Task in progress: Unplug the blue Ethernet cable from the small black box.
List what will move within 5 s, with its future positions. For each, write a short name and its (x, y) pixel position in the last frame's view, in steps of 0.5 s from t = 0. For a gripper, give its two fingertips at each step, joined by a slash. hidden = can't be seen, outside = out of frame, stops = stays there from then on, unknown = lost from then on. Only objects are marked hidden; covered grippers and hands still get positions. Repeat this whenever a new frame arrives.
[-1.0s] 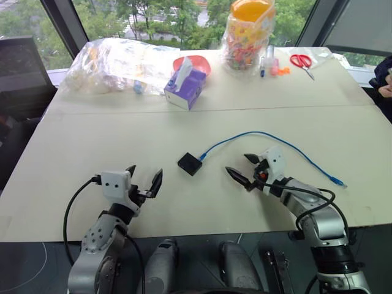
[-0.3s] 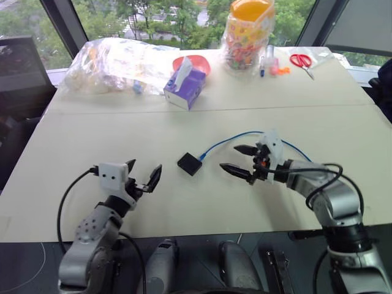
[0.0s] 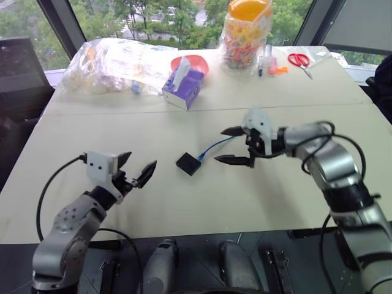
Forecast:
small black box: (189, 164) (186, 164) (180, 161) (174, 139) (178, 134) (173, 134) (172, 139) (165, 155) (162, 151) (162, 144) (162, 145)
blue Ethernet cable: (276, 140) (273, 139) (267, 138) (266, 137) (271, 139) (268, 142) (267, 143) (264, 145) stops
left gripper: (132, 152)/(157, 160) (130, 143)/(155, 151) (126, 148)/(152, 156) (136, 148)/(161, 156) (151, 141)/(173, 151) (160, 131)/(181, 141) (167, 134)/(174, 141) (162, 150)/(166, 157) (159, 144)/(162, 154) (159, 138)/(160, 147) (159, 138)/(161, 148)
right gripper: (214, 158)/(221, 133) (212, 168)/(198, 147) (200, 162)/(190, 149) (189, 138)/(185, 134) (192, 132)/(190, 129) (188, 133)/(186, 129) (187, 136)/(185, 132) (194, 145)/(195, 116) (189, 150)/(187, 129) (183, 150)/(182, 139) (178, 155)/(177, 142)

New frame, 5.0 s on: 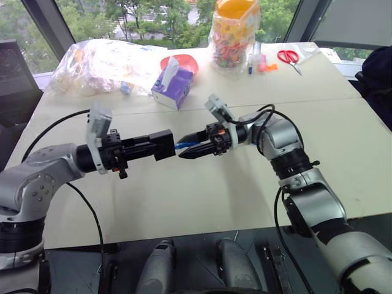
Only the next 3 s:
small black box: (162, 145) (164, 147) (161, 144) (166, 138) (183, 137) (190, 142) (190, 144)
blue Ethernet cable: (263, 146) (265, 147) (280, 144) (304, 138) stops
left gripper: (159, 138)/(161, 148) (160, 140)/(162, 150) (158, 137)/(160, 147) (162, 132)/(165, 142) (181, 133)/(186, 141) (183, 138)/(193, 148) (172, 142)/(190, 156)
right gripper: (178, 156)/(176, 143) (178, 153)/(179, 146) (196, 139)/(197, 134) (225, 118)/(230, 115) (227, 119)/(242, 116) (228, 123)/(247, 121) (228, 123)/(248, 121)

